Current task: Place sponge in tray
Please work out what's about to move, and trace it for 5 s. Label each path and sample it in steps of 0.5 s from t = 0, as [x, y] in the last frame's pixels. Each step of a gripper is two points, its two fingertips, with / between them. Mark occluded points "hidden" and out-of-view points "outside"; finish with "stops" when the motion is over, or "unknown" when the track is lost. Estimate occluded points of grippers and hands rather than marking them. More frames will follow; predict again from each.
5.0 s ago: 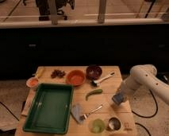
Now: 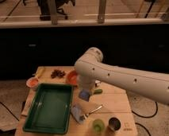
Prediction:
blue sponge: [85, 95] [82, 97] [78, 98] [75, 99] [72, 100] [69, 102] [66, 103] [63, 104] [60, 105] [56, 107] [53, 108]
robot's right gripper: [85, 92]/[83, 91] [79, 92]/[77, 92] [75, 93]/[73, 92] [71, 94]/[69, 94] [66, 96]/[64, 96] [63, 99]/[60, 98] [61, 101]/[58, 100] [58, 103]/[56, 103] [55, 104]/[53, 104] [54, 105]/[51, 105] [53, 105]/[50, 105]

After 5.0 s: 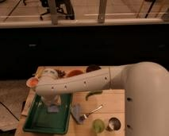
blue sponge: [53, 108] [54, 108] [54, 108] [54, 109] [54, 109] [55, 109] [55, 110] [55, 110] stops
robot's right gripper: [53, 105]/[50, 105] [53, 106]/[50, 107] [54, 107]/[49, 107] [54, 107]/[49, 108] [55, 108]/[49, 109] [55, 108]/[49, 109] [55, 108]/[49, 109] [55, 109]/[49, 110] stops

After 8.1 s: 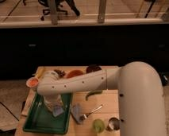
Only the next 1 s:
robot's right gripper: [57, 109]/[51, 112] [62, 106]/[46, 115] [63, 105]/[44, 115]

